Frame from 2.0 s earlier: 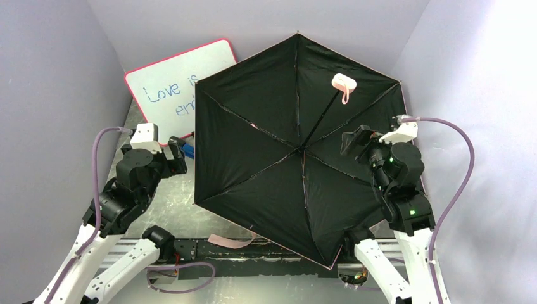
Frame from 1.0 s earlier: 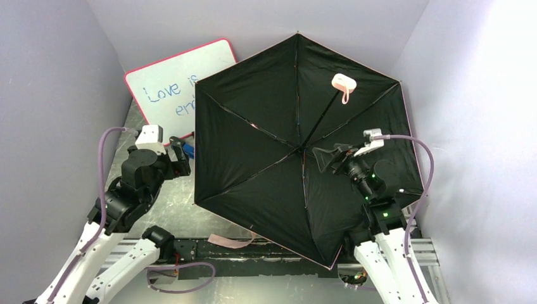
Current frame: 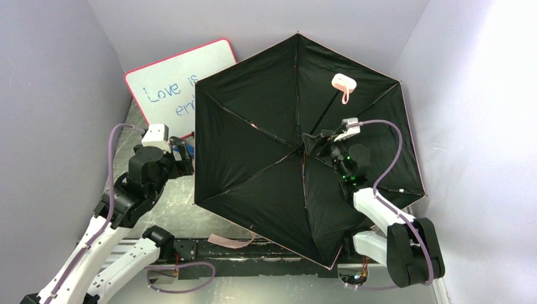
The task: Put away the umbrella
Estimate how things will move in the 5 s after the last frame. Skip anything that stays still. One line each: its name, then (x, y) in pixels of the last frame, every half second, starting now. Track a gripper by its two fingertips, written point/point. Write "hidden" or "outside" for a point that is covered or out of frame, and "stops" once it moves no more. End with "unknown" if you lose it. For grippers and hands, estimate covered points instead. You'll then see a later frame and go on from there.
pink and black umbrella: (305, 146) (305, 146) (305, 146) (306, 144) (308, 137) (323, 109) (339, 99) (344, 91) (336, 89) (315, 90) (302, 90)
robot's left gripper: (166, 157)/(192, 155) (166, 157)/(192, 155) (168, 157)/(194, 155) (168, 157)/(194, 155) (167, 156)/(194, 155) (156, 143)/(184, 142) (157, 157)/(185, 159) (169, 140)/(194, 149) (187, 132)/(205, 148) (211, 145)/(223, 161) (216, 149)/(226, 164)
robot's right gripper: (304, 133)/(322, 130) (302, 131)/(312, 128) (299, 133)/(307, 130) (302, 130)/(304, 129) (305, 123)/(307, 122) (315, 102)/(317, 101) (313, 98)/(315, 96) (300, 95)/(302, 93) (293, 94)/(294, 93) (267, 95)/(267, 94) (256, 89)/(256, 88)

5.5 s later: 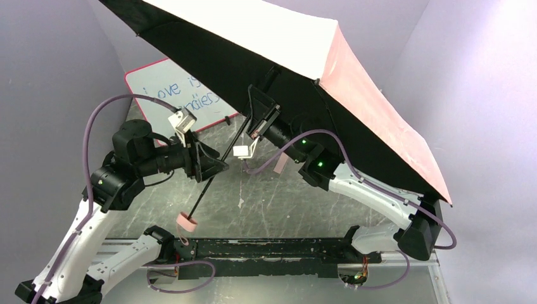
pink and black umbrella: (287, 91) (276, 93) (271, 93) (275, 92) (274, 92) (271, 90) (267, 90) (262, 91) (250, 95) (244, 114) (245, 129)
robot's left gripper: (220, 154)/(228, 165) (231, 158)/(232, 160) (231, 152)/(232, 153) (229, 145)/(230, 145) (230, 148)/(231, 148) (229, 150)/(230, 150) (228, 152)/(229, 152) (228, 154)/(228, 155) (226, 157)/(230, 161) (225, 154)/(235, 164) (240, 157)/(249, 169)
robot's right gripper: (248, 88)/(248, 87) (243, 92)/(243, 91) (249, 102)/(248, 94) (270, 130)/(282, 117) (272, 143)/(290, 130) (262, 127)/(269, 132) (250, 109)/(255, 117) (242, 101)/(248, 108) (243, 106)/(244, 106) (249, 114)/(249, 114) (255, 117)/(255, 117)

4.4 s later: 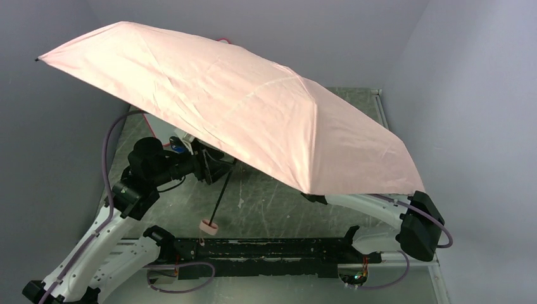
pink and black umbrella: (243, 113) (245, 124) (243, 147) (240, 171) (239, 189) (232, 187) (241, 177) (251, 180) (252, 159) (250, 149) (248, 149)
robot's left gripper: (224, 155)/(234, 165) (237, 157)/(246, 168) (246, 150)/(253, 162) (262, 158)/(266, 170) (266, 160)/(267, 166) (264, 159)/(265, 160) (267, 154)/(268, 155) (271, 162)/(272, 163) (266, 162)/(268, 163) (264, 161)/(265, 161) (262, 160)/(264, 160)
robot's right gripper: (248, 113)/(249, 113) (255, 116)/(255, 116) (254, 121)/(255, 121) (249, 129)/(250, 129) (247, 139)/(247, 138) (254, 139)/(256, 133) (262, 132)/(268, 128) (265, 134)/(271, 132) (263, 139)/(270, 135) (263, 142)/(269, 137) (258, 136)/(265, 133)

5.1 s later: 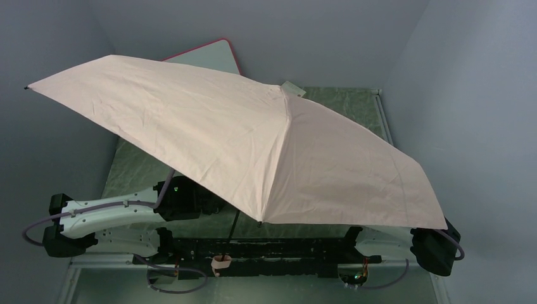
pink and black umbrella: (248, 149) (231, 139) (235, 141) (238, 144) (240, 153) (242, 161) (248, 181) (254, 192) (256, 200) (255, 205) (253, 208)
robot's left gripper: (261, 160)/(263, 160) (254, 156)/(256, 156) (254, 159)/(256, 160) (257, 161)/(259, 162) (257, 164)/(259, 165) (248, 168)/(264, 178) (258, 171)/(271, 183) (266, 170)/(275, 179) (272, 172)/(280, 182) (278, 178)/(281, 182) (278, 180)/(279, 181)
robot's right gripper: (259, 138)/(265, 134) (260, 153)/(269, 149) (269, 142)/(275, 139) (255, 136)/(263, 137) (253, 137)/(253, 137) (255, 138)/(256, 138) (256, 146)/(256, 146) (257, 149)/(257, 149) (260, 151)/(260, 150) (259, 152)/(259, 152) (267, 154)/(266, 149)

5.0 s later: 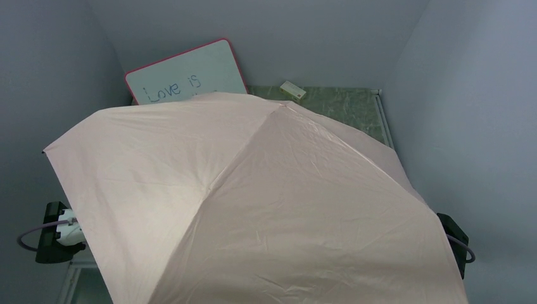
pink and black umbrella: (253, 208) (252, 204) (250, 201) (248, 198) (249, 197) (251, 197) (253, 197) (256, 198) stops
robot's left gripper: (278, 180)/(279, 181) (273, 175)/(274, 176) (273, 174)/(274, 175) (271, 173)/(272, 174) (272, 174)/(273, 175) (273, 175)/(274, 176) (273, 175)/(275, 176) (273, 176)/(274, 177) (270, 179)/(279, 186) (277, 194)/(279, 195) (272, 195)/(273, 196)
robot's right gripper: (267, 154)/(266, 149) (267, 162)/(270, 157) (272, 159)/(275, 154) (270, 152)/(274, 146) (267, 138)/(271, 133) (264, 128)/(268, 126) (266, 124)/(269, 122) (266, 125)/(267, 124) (279, 133)/(279, 133) stops

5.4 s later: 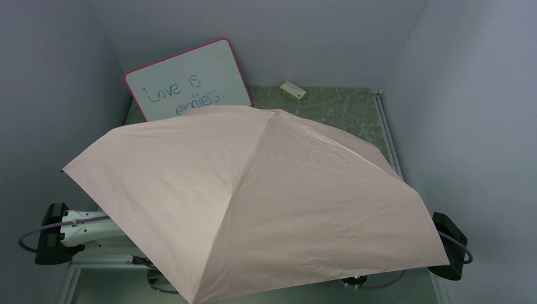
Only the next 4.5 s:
pink and black umbrella: (257, 200) (251, 199) (246, 197) (245, 191) (250, 186) (251, 186) (252, 186) (255, 184) (260, 184) (266, 185)
robot's left gripper: (268, 193)/(269, 194) (264, 192)/(265, 193) (261, 184)/(262, 185) (262, 182)/(263, 183) (265, 180)/(267, 181) (266, 180)/(267, 181) (266, 180)/(268, 181) (267, 181)/(268, 182) stops
robot's right gripper: (280, 133)/(284, 133) (269, 134)/(275, 133) (263, 152)/(272, 147) (273, 151)/(282, 141) (276, 134)/(283, 127) (276, 120)/(282, 117) (274, 114)/(280, 114) (274, 114)/(278, 114) (275, 123)/(276, 123) (280, 133)/(280, 133)

